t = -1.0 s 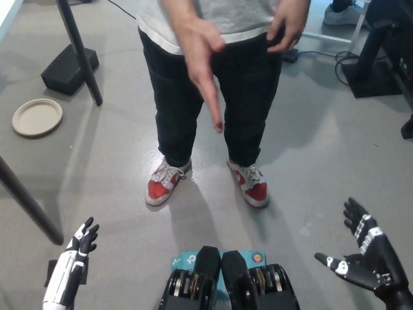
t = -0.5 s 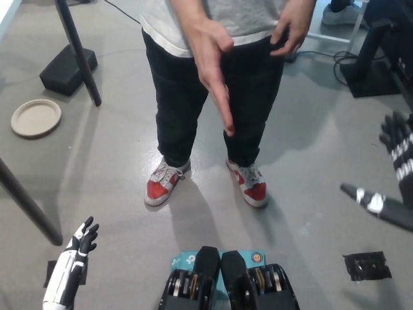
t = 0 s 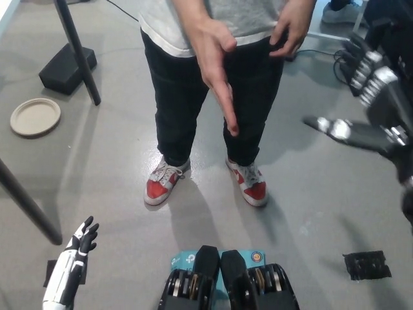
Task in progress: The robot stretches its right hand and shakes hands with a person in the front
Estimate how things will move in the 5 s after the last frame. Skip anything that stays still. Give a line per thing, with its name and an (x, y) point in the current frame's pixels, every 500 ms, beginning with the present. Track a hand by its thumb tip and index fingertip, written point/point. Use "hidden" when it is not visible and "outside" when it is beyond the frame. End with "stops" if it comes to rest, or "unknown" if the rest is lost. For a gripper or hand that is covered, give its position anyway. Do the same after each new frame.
left robot hand: (91, 217)/(97, 225) (90, 213)/(97, 221) (92, 210)/(99, 217) (95, 207)/(101, 214) (96, 207)/(102, 214) (96, 207)/(102, 214) (96, 207)/(102, 214) (96, 206)/(102, 213) (96, 204)/(103, 211) (96, 203)/(103, 210) (96, 200)/(103, 207)
right robot hand: (305, 120)/(354, 36) (239, 108)/(266, 34) (224, 115)/(253, 58) (203, 96)/(248, 49) (185, 85)/(231, 46) (206, 52)/(218, 12) (226, 11)/(256, 0) (235, 18)/(264, 5) (222, 45)/(248, 20) (228, 2)/(258, 0) (245, 10)/(282, 3)
human hand on the left: (233, 46)/(235, 134) (240, 41)/(245, 132) (250, 58)/(253, 131) (274, 68)/(272, 134) (263, 65)/(254, 114) (267, 54)/(252, 98) (298, 27)/(277, 72) (300, 28)/(285, 73) (271, 40)/(268, 85) (283, 3)/(277, 52) outside
human hand on the right: (272, 43)/(270, 55) (277, 37)/(279, 50) (277, 40)/(276, 52) (289, 38)/(286, 50) (285, 39)/(281, 50) (286, 38)/(283, 49) (296, 34)/(296, 47) (299, 33)/(297, 45) (292, 36)/(289, 47) (293, 34)/(292, 46) (282, 39)/(278, 49)

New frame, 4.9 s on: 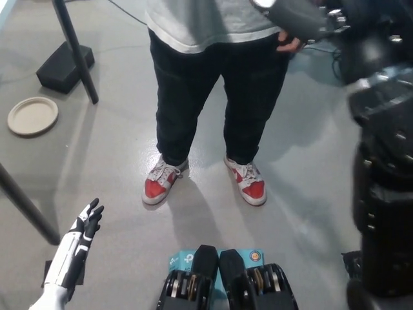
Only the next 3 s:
left robot hand: (96, 200)/(103, 207) (97, 197)/(103, 204) (97, 195)/(103, 202) (97, 195)/(103, 202) (96, 193)/(103, 200) stops
right robot hand: (253, 0)/(297, 0) (215, 48)/(223, 15) (216, 74)/(229, 18) (282, 128)/(311, 49) (325, 203)/(357, 137) (326, 248)/(351, 195) (316, 256)/(338, 206)
human hand on the left: outside (238, 67)/(237, 79) (243, 63)/(256, 76) (201, 32)/(225, 80) (123, 32)/(146, 69) (37, 36)/(47, 53) outside
human hand on the right: (281, 39)/(278, 50) (282, 38)/(279, 48) (283, 37)/(280, 47) (276, 39)/(273, 49) (256, 44)/(254, 54) (235, 42)/(237, 52) (223, 32)/(230, 43)

